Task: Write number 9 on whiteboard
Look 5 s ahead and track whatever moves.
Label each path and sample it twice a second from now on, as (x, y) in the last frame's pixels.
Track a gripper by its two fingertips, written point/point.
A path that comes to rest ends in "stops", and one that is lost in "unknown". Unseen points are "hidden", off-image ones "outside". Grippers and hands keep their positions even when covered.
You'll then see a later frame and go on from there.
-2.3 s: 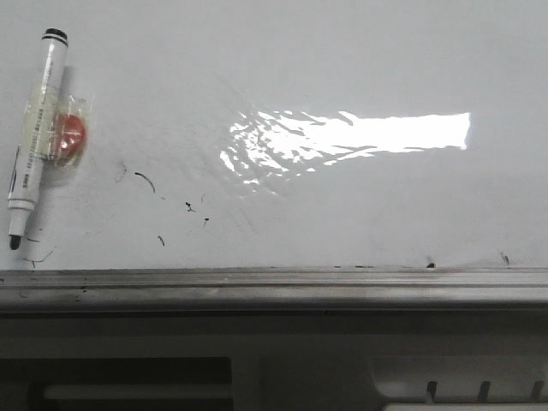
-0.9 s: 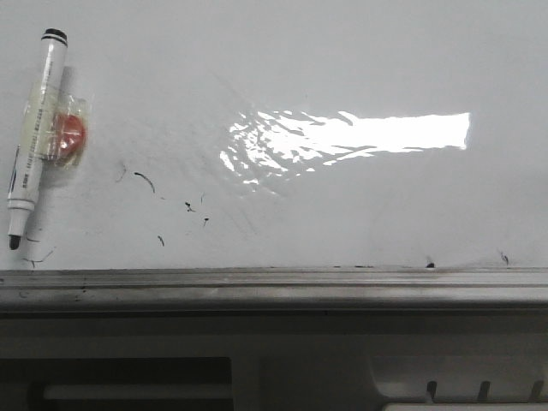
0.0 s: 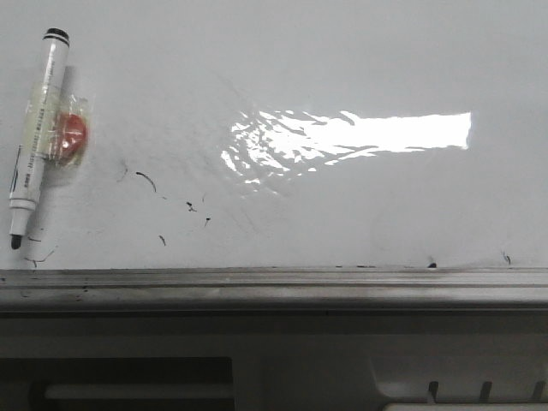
white marker with red magnet: (43, 135) (44, 135) (46, 135) (82, 133) (107, 71) (106, 56) (102, 60) (201, 68) (316, 64) (352, 35) (388, 6)
left gripper: outside outside (59, 163)/(19, 180) (85, 203)/(64, 200) (109, 163)/(113, 158) (110, 150)/(121, 144) (106, 152)/(119, 147) outside outside outside outside
right gripper: outside outside outside outside outside (43, 0)/(176, 21) (33, 6)/(122, 16) (115, 20)/(173, 17) (204, 30)/(261, 21) outside outside

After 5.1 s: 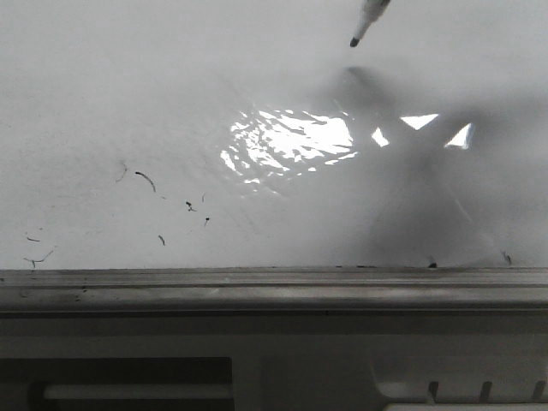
white marker with red magnet: (396, 0) (366, 19) (397, 0) (380, 43) (374, 59) (376, 57) (378, 55) (383, 53) (366, 68) (319, 108) (278, 142)
left gripper: outside outside outside outside outside outside (355, 190)/(331, 183) (357, 192)/(333, 185) (341, 207)/(318, 199) (298, 240)/(277, 230) (264, 252)/(242, 241)
right gripper: outside (353, 0)/(372, 0) outside (314, 34)/(342, 30) (299, 35)/(335, 28) (274, 35)/(324, 24) (259, 34)/(318, 20) (260, 28)/(320, 15) (260, 24)/(321, 13) outside outside

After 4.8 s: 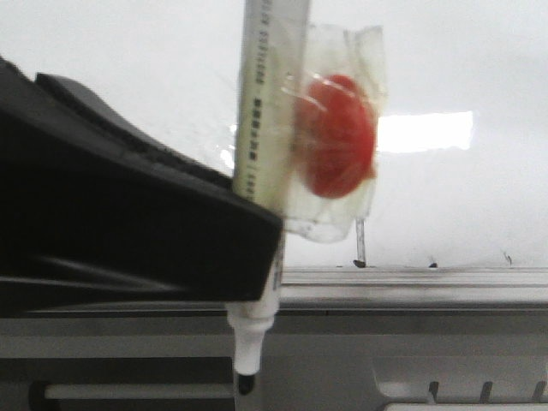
white marker with red magnet: (291, 133) (259, 156) (178, 98) (187, 100) stops
left gripper: (271, 260)/(253, 248) (252, 239)/(227, 231) (186, 144)/(186, 67) (198, 141)/(199, 47) (100, 141)/(107, 56) (0, 141)/(12, 69) outside outside outside outside outside

